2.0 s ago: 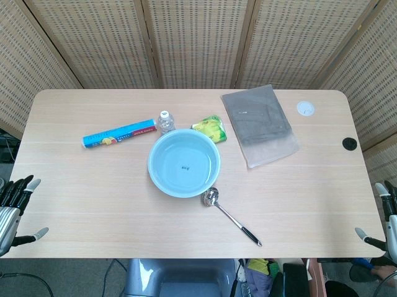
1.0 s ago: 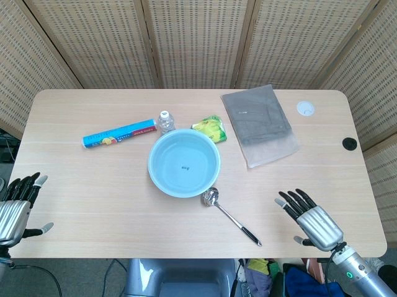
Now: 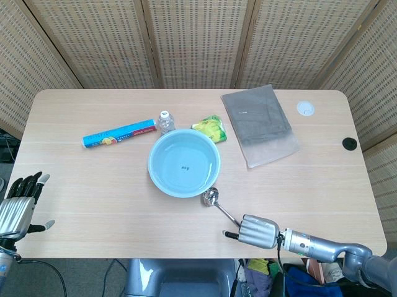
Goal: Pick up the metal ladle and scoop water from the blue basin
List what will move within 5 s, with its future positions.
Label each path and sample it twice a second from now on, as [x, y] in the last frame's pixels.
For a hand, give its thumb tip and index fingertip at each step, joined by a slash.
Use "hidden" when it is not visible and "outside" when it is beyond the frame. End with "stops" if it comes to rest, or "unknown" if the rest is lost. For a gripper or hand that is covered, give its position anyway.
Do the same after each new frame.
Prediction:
metal ladle with black handle: [230, 216] [230, 216] [230, 216] [232, 214] [236, 206] stops
right robot hand: [223, 232]/[242, 226] [235, 240]/[245, 229] [241, 242]/[247, 231] [249, 239]/[253, 228] [252, 218]/[259, 211] [249, 207]/[259, 204] [269, 208]/[265, 191] [262, 213]/[257, 197] [256, 213]/[252, 199] [257, 212]/[255, 200] [258, 212]/[258, 201]

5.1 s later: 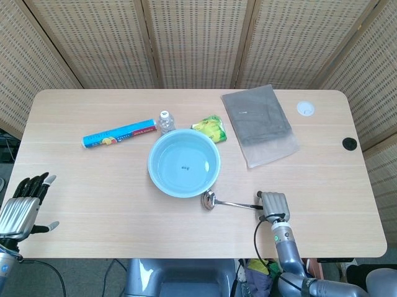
metal ladle with black handle: [236, 204] [236, 204] [236, 205] [241, 204] [258, 199] [261, 184] [239, 157] [214, 152] [212, 149] [209, 154] [205, 162]
left robot hand: [58, 223]/[55, 176] [57, 223]/[54, 176] [57, 222]/[53, 176] [57, 222]/[53, 176] [57, 222]/[53, 176] [56, 221]/[52, 175] [54, 219]/[50, 173] [52, 218]/[47, 172] stops
right robot hand: [259, 212]/[259, 202] [257, 212]/[256, 202] [257, 211]/[256, 202] [264, 208]/[262, 200] [283, 198]/[281, 191] [287, 181]/[286, 173] [266, 154]/[266, 146] [240, 149]/[237, 140] [228, 146]/[225, 138] [222, 151]/[219, 143] [217, 159]/[214, 152]

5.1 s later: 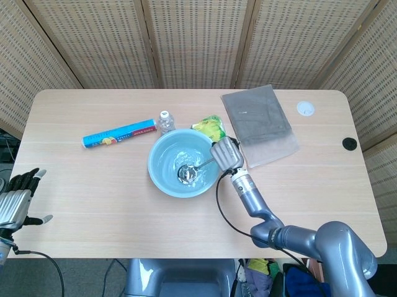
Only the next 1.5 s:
metal ladle with black handle: [205, 163] [205, 165] [213, 158] [217, 153]
right robot hand: [216, 161]/[213, 153] [223, 162]/[221, 155] [234, 156]/[232, 148] [239, 150]/[237, 142]

